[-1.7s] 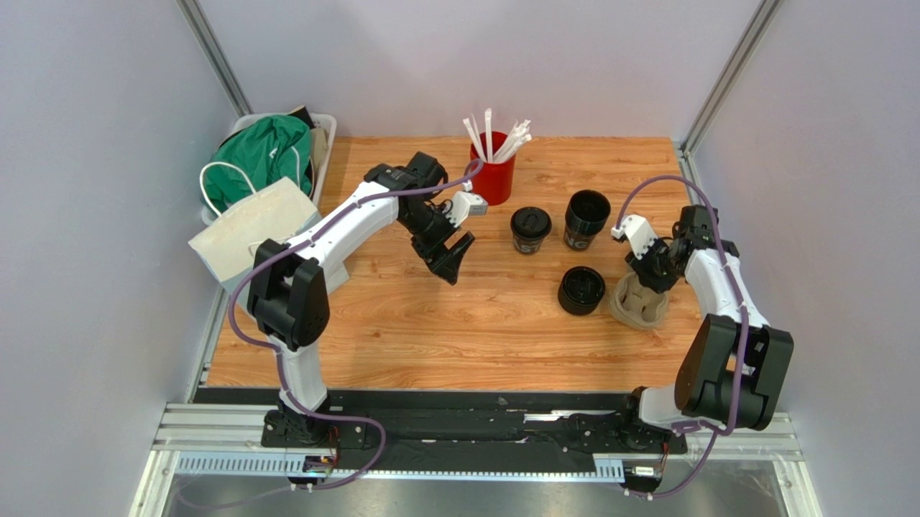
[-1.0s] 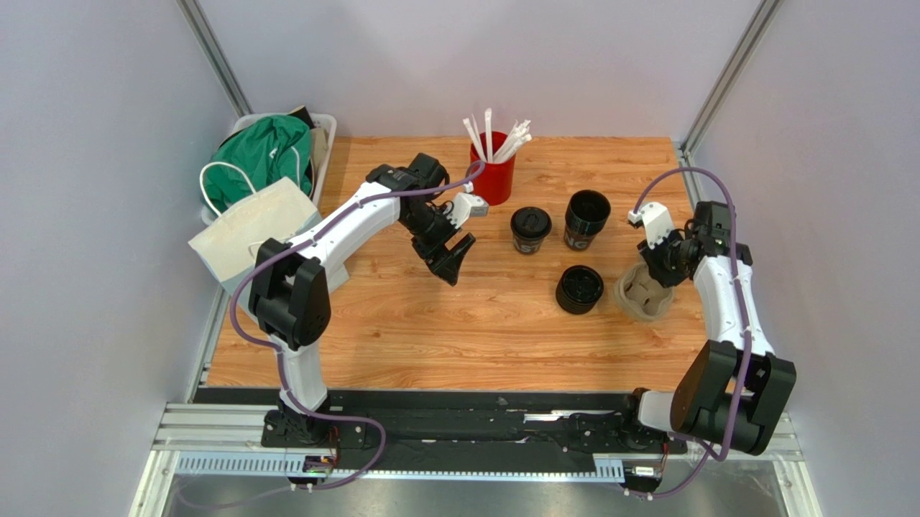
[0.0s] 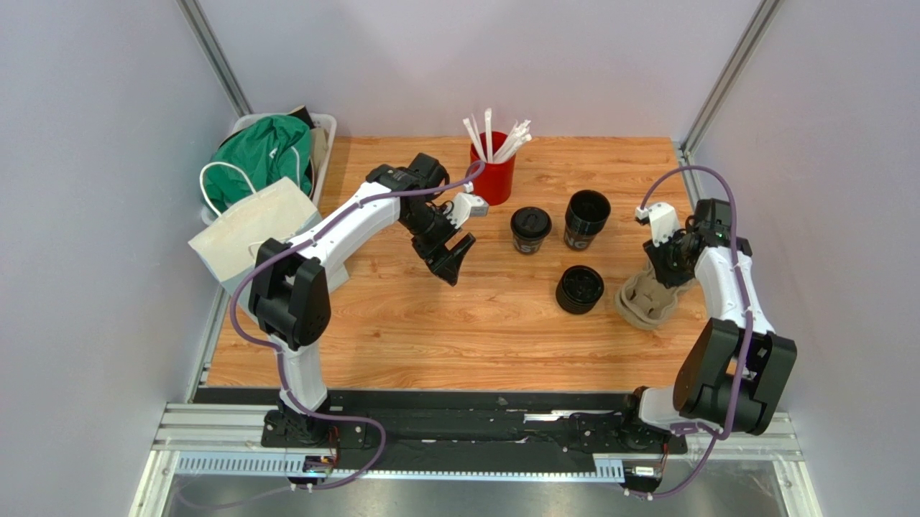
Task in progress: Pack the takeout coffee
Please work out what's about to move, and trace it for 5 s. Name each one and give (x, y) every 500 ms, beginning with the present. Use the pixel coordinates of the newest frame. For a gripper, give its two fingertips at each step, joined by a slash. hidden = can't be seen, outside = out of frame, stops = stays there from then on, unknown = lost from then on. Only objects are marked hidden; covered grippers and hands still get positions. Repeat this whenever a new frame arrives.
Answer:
robot's right gripper: (658, 279)/(664, 275) (655, 283)/(673, 273) (655, 284)/(662, 280) (658, 280)/(663, 277) (656, 284)/(661, 281) (646, 299)/(652, 296) (641, 302)/(656, 292) (642, 304)/(659, 290) (639, 309)/(655, 294) (643, 308)/(653, 298) (651, 298)/(658, 291)

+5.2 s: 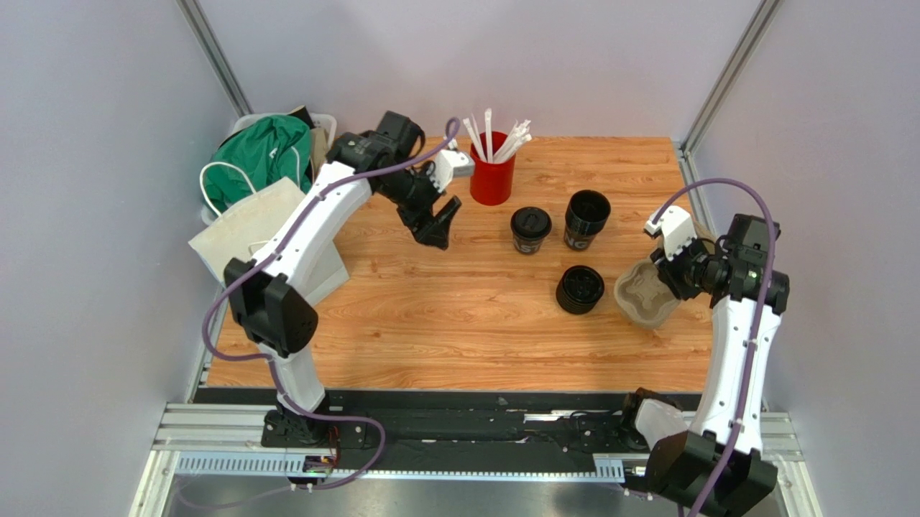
white paper bag: (270, 256) (270, 256) (270, 256) (270, 256) (270, 256) (277, 257) (314, 264) (374, 271) (419, 267) stops
brown pulp cup carrier: (661, 279) (653, 244) (622, 234) (604, 236) (599, 236) (595, 237) (592, 238) (592, 238) (593, 236) (583, 217) (524, 181)
robot's left gripper: (432, 221)/(447, 246) (342, 149)/(375, 181) (265, 168)/(309, 203) (246, 196)/(287, 236) (281, 232)/(301, 259) (296, 244)/(296, 244) (333, 210)/(333, 210) (404, 201)/(404, 201) (444, 211)/(451, 228) (421, 160)/(442, 204) (370, 176)/(397, 208)
robot's right gripper: (660, 276)/(668, 269) (654, 236)/(663, 229) (616, 233)/(621, 227) (598, 237)/(603, 231) (595, 236)/(600, 230) (595, 235)/(601, 230) (591, 235)/(596, 230) (592, 235)/(598, 230) (594, 235)/(599, 229) (595, 215)/(600, 210) (525, 181)/(529, 174)

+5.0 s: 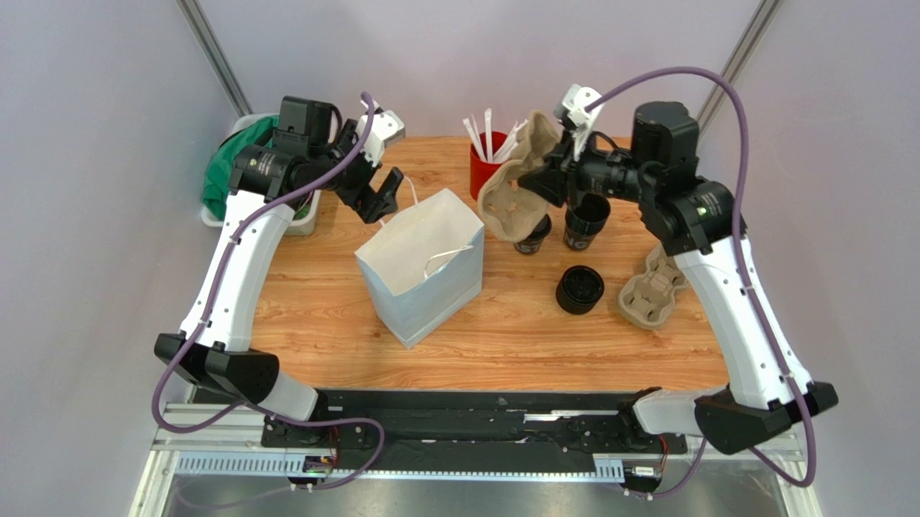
brown pulp cup carrier: (519, 178) (455, 189) (427, 206) (414, 219) (420, 231) (421, 238) (418, 246) (419, 249) (421, 253) (426, 259) (430, 264)
robot's left gripper: (371, 175)/(397, 207) (368, 162)/(391, 186) (377, 172)/(394, 187) (379, 173)/(396, 186) (373, 169)/(390, 181) (372, 170)/(389, 181) (372, 173)/(389, 184) (373, 174)/(387, 184) (380, 179)/(384, 182) (380, 183)/(380, 183) (368, 177)/(368, 177)
robot's right gripper: (518, 180)/(522, 174) (452, 187)/(454, 181) (421, 211)/(422, 207) (415, 223)/(418, 221) (421, 234)/(424, 232) (426, 234)/(430, 232) (425, 241)/(429, 238) (426, 244)/(430, 241) (429, 251)/(434, 248) (436, 260)/(441, 256) (437, 266)/(442, 263)

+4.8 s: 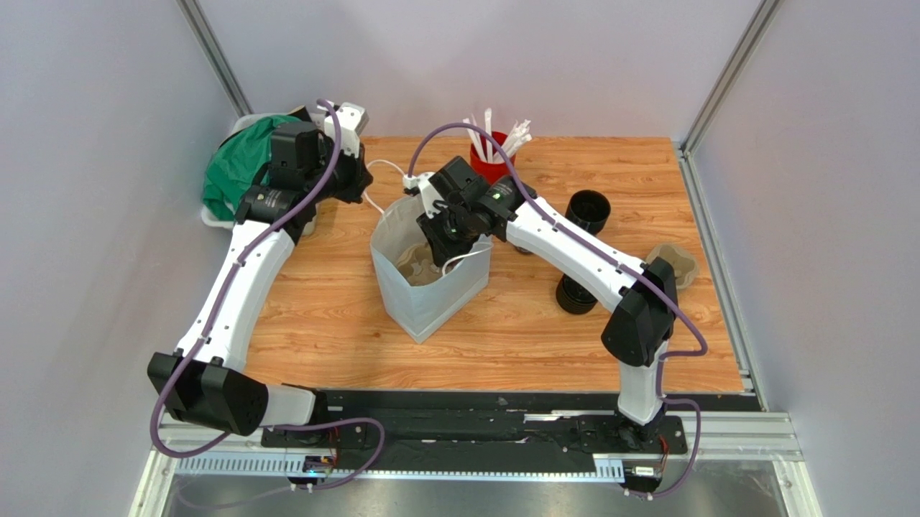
robot's left gripper: (370, 177)/(370, 177) (368, 175)/(368, 175) (368, 176)/(368, 176) (368, 176)/(368, 176) (367, 173)/(369, 173) (365, 172)/(370, 174) (367, 174)/(376, 177) (368, 177)/(393, 189) stops
robot's right gripper: (438, 263)/(442, 259) (439, 277)/(443, 273) (443, 281)/(448, 277) (444, 284)/(451, 277) (440, 285)/(454, 270) (434, 281)/(456, 256) (425, 238)/(450, 208) (455, 218)/(480, 183) (485, 270)/(489, 228) (467, 286)/(466, 252) (463, 263)/(465, 227)

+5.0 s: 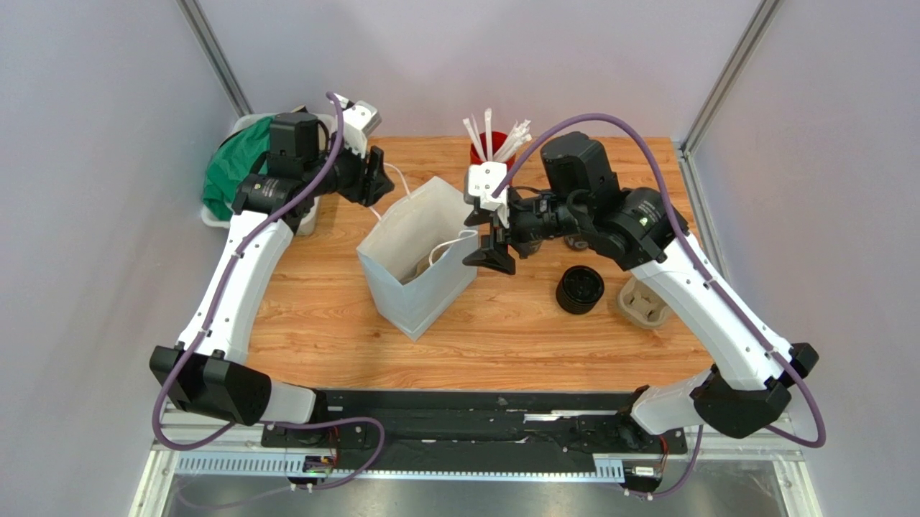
white paper bag: (418, 257) (417, 257) (401, 233) (413, 224) (420, 238) (432, 250) (430, 267) (425, 259) (415, 232) (397, 216) (395, 211)
brown pulp cup carrier: (427, 276) (426, 274) (411, 245) (419, 241) (422, 246) (424, 246) (420, 257) (415, 250) (409, 242) hidden hidden
robot's left gripper: (376, 174)/(394, 185) (380, 177)/(390, 184) (381, 152)/(381, 152) (389, 165)/(389, 165) (388, 130)/(388, 130) (411, 200)/(411, 200) (414, 214)/(414, 214) (408, 200)/(408, 200) (387, 169)/(387, 169) (374, 160)/(380, 163) (356, 130)/(392, 149)
robot's right gripper: (464, 261)/(465, 225) (456, 257)/(457, 228) (451, 227)/(451, 227) (450, 228)/(450, 228) (455, 231)/(455, 231) (481, 326)/(481, 326) (489, 341)/(489, 341) (481, 314)/(481, 314) (467, 265)/(467, 265) (447, 218)/(452, 207) (458, 196)/(480, 162)

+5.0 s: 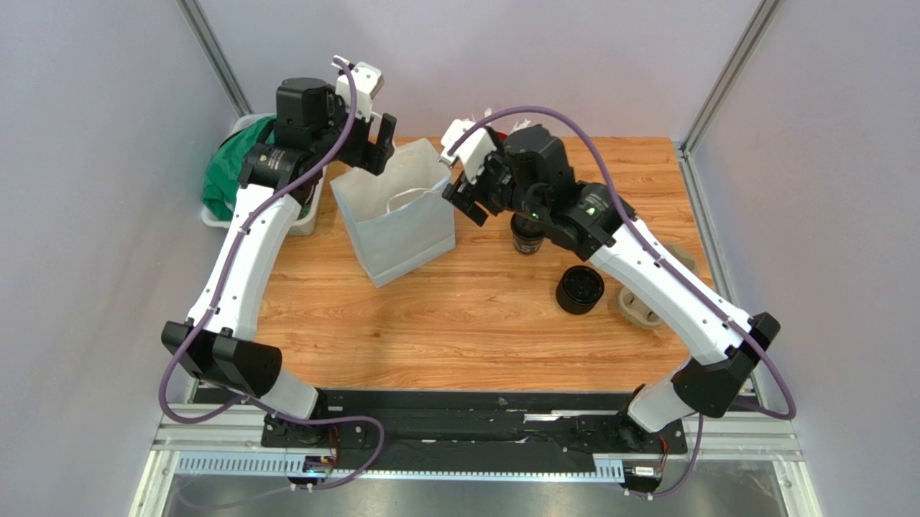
black lidded coffee cup: (529, 230) (529, 230) (529, 230) (529, 230) (529, 230) (529, 230) (529, 230) (529, 230) (529, 229) (533, 224) (528, 197)
robot's left gripper: (356, 130)/(392, 149) (316, 157)/(357, 178) (306, 220)/(347, 243) (305, 244)/(346, 266) stops
robot's right gripper: (458, 196)/(480, 162) (515, 202)/(549, 164) (526, 211)/(560, 177) (540, 215)/(574, 186) (522, 221)/(546, 196) (518, 233)/(530, 217) (518, 239)/(528, 224) (520, 238)/(527, 226) (522, 234)/(525, 229) (524, 233)/(525, 232) (523, 221)/(524, 220)

